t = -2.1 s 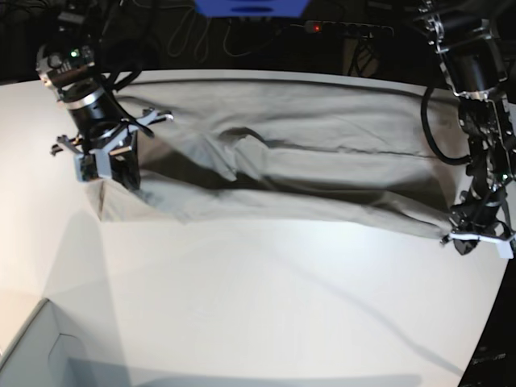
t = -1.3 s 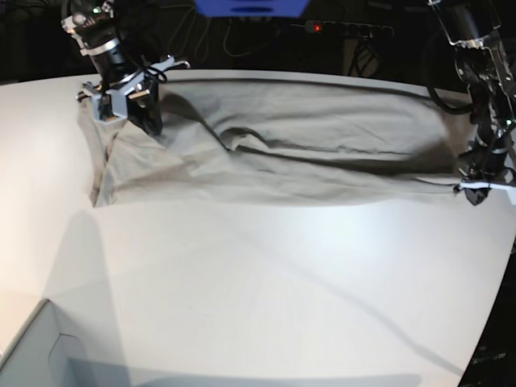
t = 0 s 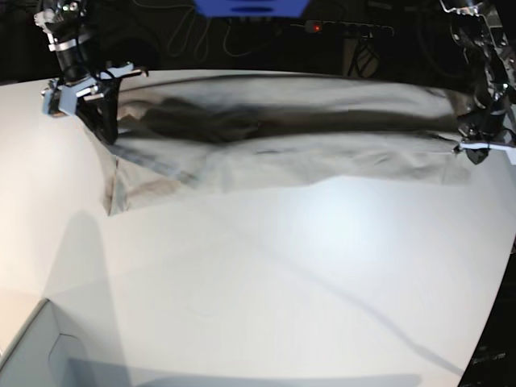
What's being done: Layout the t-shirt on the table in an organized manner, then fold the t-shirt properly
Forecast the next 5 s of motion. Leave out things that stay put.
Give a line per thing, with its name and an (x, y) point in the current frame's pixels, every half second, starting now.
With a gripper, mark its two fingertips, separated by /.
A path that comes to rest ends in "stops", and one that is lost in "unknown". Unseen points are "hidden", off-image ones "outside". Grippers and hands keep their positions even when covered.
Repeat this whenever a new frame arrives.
robot's left gripper: (477, 158)/(476, 160) (476, 157)/(475, 158) (471, 154)/(470, 155) (472, 155)/(470, 156) (472, 155)/(471, 156) (474, 155)/(473, 156) (474, 156)/(473, 157) (474, 154)/(473, 155) (474, 149)/(473, 150) (477, 148)/(471, 154) (481, 137)/(463, 153)
robot's right gripper: (114, 140)/(112, 140) (129, 110)/(128, 110) (141, 104)/(140, 104) (145, 98)/(144, 98) (138, 85)/(137, 86) (119, 80)/(118, 80) (120, 69)/(119, 69) (116, 128)/(115, 128) (121, 175)/(120, 175) (136, 155)/(119, 159) (152, 138)/(127, 143)

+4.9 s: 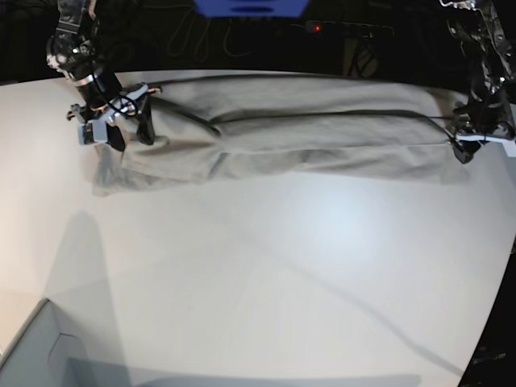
grey t-shirt: (270, 131) (270, 131) (270, 131) (270, 131) (276, 140) (244, 138) (230, 138) (224, 138) (219, 137) stops
robot's left gripper: (482, 142)/(464, 158) (483, 131)/(465, 147) (473, 129)/(455, 144) (462, 136)/(459, 138) (465, 182)/(463, 184) (329, 175)/(325, 175) (265, 156)/(261, 154) (242, 149)/(238, 147) (229, 143)/(226, 142) (223, 138)/(200, 126) (224, 153)/(193, 136)
robot's right gripper: (150, 142)/(125, 147) (152, 138)/(128, 143) (152, 139)/(128, 144) (156, 134)/(133, 138) (150, 137)/(127, 140) stops

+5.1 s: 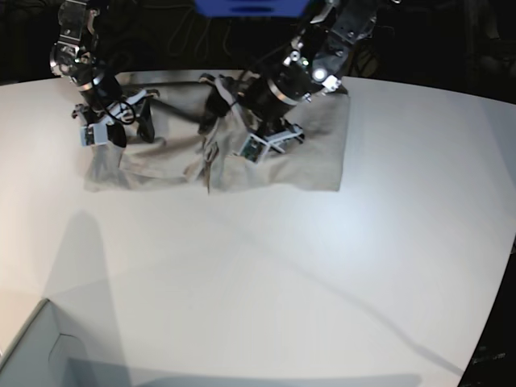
grey t-shirt: (219, 137) (219, 137) (219, 137) (219, 137) (219, 137) (223, 138) (239, 139) (267, 137) (279, 140) (287, 141) (290, 140)
robot's left gripper: (237, 148)/(207, 130) (230, 126)/(202, 109) (222, 129)/(195, 109) (290, 167)/(259, 149) (395, 165)/(367, 167) (384, 146)/(358, 151) (386, 144)/(360, 149) (387, 142)/(362, 147) (392, 135)/(366, 139) (397, 135)/(371, 138) (413, 128)/(388, 131)
robot's right gripper: (150, 137)/(127, 141) (150, 140)/(127, 144) (123, 154)/(98, 155) (107, 143)/(85, 141) (107, 143)/(93, 142) (105, 146)/(103, 146) (142, 165)/(138, 166) (270, 153)/(267, 155) (312, 162)/(309, 165) (337, 159)/(335, 162) (344, 168)/(320, 196)

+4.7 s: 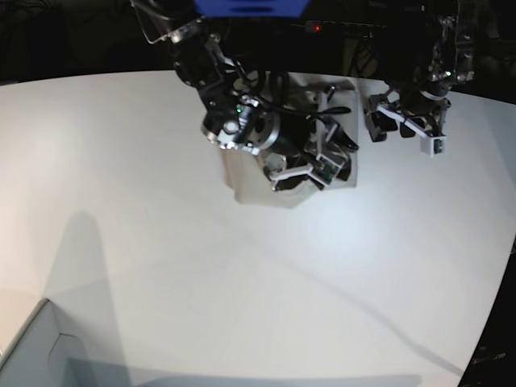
grey t-shirt: (290, 140) (290, 140) (290, 140) (290, 140) (290, 140) (300, 139) (306, 138) (314, 137) stops
robot's left gripper: (401, 132)/(376, 135) (432, 120)/(408, 124) (439, 145)/(414, 153) (358, 142)/(334, 149) (340, 153)/(329, 156) (352, 148)/(351, 149) (361, 146)/(360, 146) (366, 136)/(364, 137) (369, 136)/(367, 137) (369, 135)/(367, 135) (368, 129)/(366, 130)
robot's right gripper: (351, 148)/(343, 162) (307, 171)/(280, 196) (291, 141)/(266, 163) (211, 154)/(184, 170) (212, 148)/(186, 164) (212, 148)/(185, 165) (236, 158)/(224, 168) (283, 162)/(282, 163) (283, 177)/(282, 178) (289, 185)/(288, 186) (255, 210)/(254, 210)

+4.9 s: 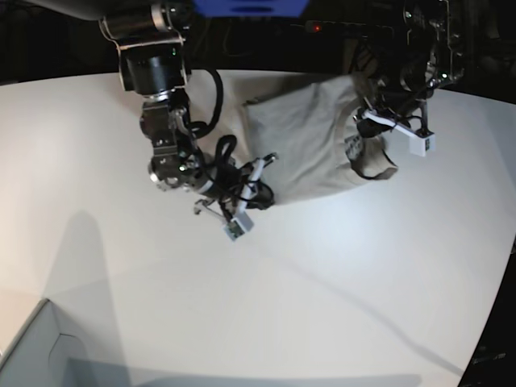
grey t-shirt: (315, 137) (316, 136) (316, 135) (312, 136) (311, 136) (300, 147) (242, 169) (197, 182) (186, 180) (179, 182) (180, 182)
robot's left gripper: (368, 129)/(366, 130) (368, 130)/(366, 131) (368, 130)/(366, 131) (383, 136)/(359, 144) (377, 141)/(351, 154) (352, 161)/(348, 162) (270, 231)/(265, 228) (182, 236)/(179, 231) (177, 236)/(175, 230) (173, 244)/(163, 219) (239, 322)/(215, 306)
robot's right gripper: (269, 202)/(268, 202) (255, 167)/(254, 168) (261, 128)/(260, 128) (238, 142)/(237, 142) (230, 145)/(229, 145) (175, 165)/(173, 165) (101, 152)/(100, 152) (56, 132)/(55, 132) (54, 135)/(53, 135) (54, 133)/(53, 133) (66, 134)/(64, 134)

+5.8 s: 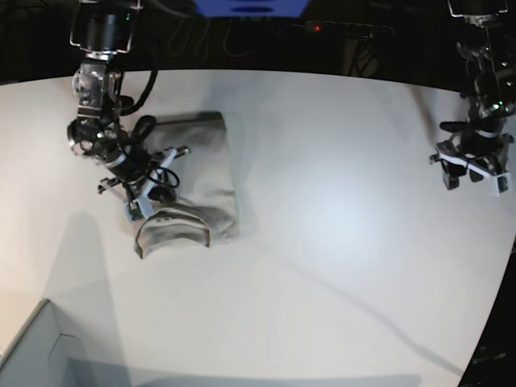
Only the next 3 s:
robot's left gripper: (472, 179)/(450, 185) (485, 130)/(465, 138) (486, 122)/(467, 130) (454, 73)/(454, 73) (379, 11)/(379, 11) (350, 3)/(349, 3) unknown
robot's right gripper: (172, 199)/(171, 199) (168, 242)/(167, 242) (134, 242)/(133, 242) (106, 113)/(105, 113) (135, 8)/(134, 9) outside unknown

